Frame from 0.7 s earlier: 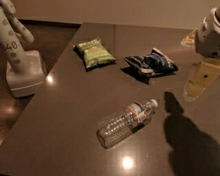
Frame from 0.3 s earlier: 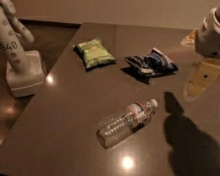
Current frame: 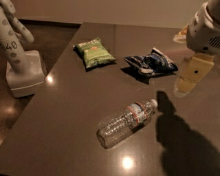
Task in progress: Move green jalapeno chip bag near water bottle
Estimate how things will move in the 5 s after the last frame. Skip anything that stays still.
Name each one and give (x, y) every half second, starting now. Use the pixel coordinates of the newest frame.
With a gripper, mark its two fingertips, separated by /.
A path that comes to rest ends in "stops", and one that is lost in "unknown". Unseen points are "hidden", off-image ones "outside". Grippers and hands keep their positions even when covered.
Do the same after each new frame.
green jalapeno chip bag: (95, 54) (95, 54) (95, 54) (95, 54) (95, 54) (95, 54) (95, 54) (94, 54) (92, 54) (89, 55) (85, 59)
robot gripper with yellow fingers: (179, 95)/(175, 40) (154, 77)/(157, 31) (129, 64)/(137, 28) (108, 57)/(118, 30) (94, 58)/(108, 37) (91, 60)/(107, 41) (88, 63)/(106, 45) (87, 64)/(103, 50) (91, 62)/(97, 57) (91, 60)/(95, 56) (90, 62)/(94, 58)

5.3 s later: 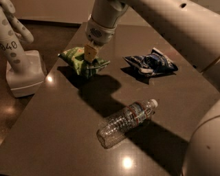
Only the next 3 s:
green jalapeno chip bag: (83, 62) (79, 68) (76, 73) (81, 79) (88, 85) (93, 89) (98, 92)
robot gripper with yellow fingers: (89, 64)/(92, 60) (85, 69)/(89, 64) (82, 75)/(86, 70) (87, 80)/(91, 75) (94, 86)/(98, 80) (99, 90)/(102, 84) (104, 93)/(107, 88)

